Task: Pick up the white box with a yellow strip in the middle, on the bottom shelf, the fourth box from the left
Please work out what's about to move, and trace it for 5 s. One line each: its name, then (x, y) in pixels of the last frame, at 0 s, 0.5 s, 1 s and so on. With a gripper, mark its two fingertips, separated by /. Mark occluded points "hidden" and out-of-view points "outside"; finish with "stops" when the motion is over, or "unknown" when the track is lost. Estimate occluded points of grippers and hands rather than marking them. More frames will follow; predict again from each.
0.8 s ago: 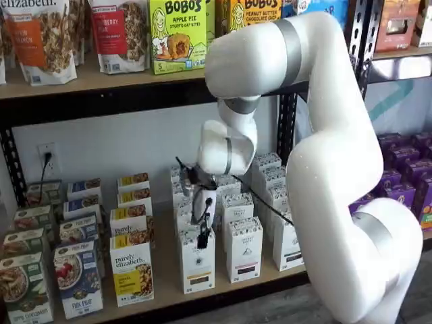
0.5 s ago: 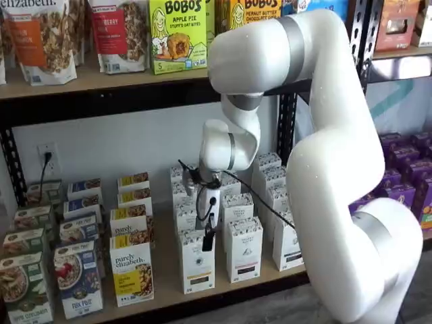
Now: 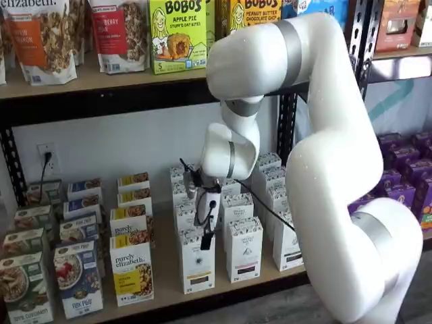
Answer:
gripper: (205, 246)/(199, 226) (202, 243)/(196, 223) (201, 244)/(195, 224) (200, 245)/(195, 226) (203, 248)/(198, 230) (204, 252)/(198, 233) (204, 253)/(198, 233) (205, 251)/(200, 235) (205, 250)/(201, 234) (205, 250)/(201, 236) (204, 248)/(201, 238)

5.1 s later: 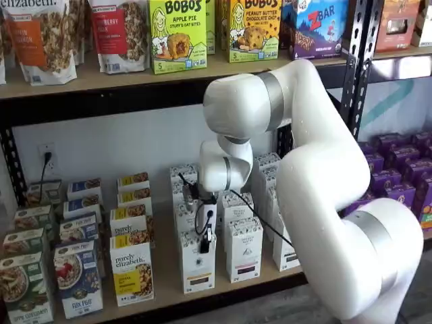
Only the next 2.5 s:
white box with yellow strip: (198, 261) (199, 265) (206, 273) (214, 279) (223, 273) (223, 256)
gripper: (204, 248)/(201, 238) (206, 253)/(203, 242) (212, 264)/(209, 252) (223, 267)/(219, 255) (233, 260)/(228, 246) (234, 234)/(229, 221)

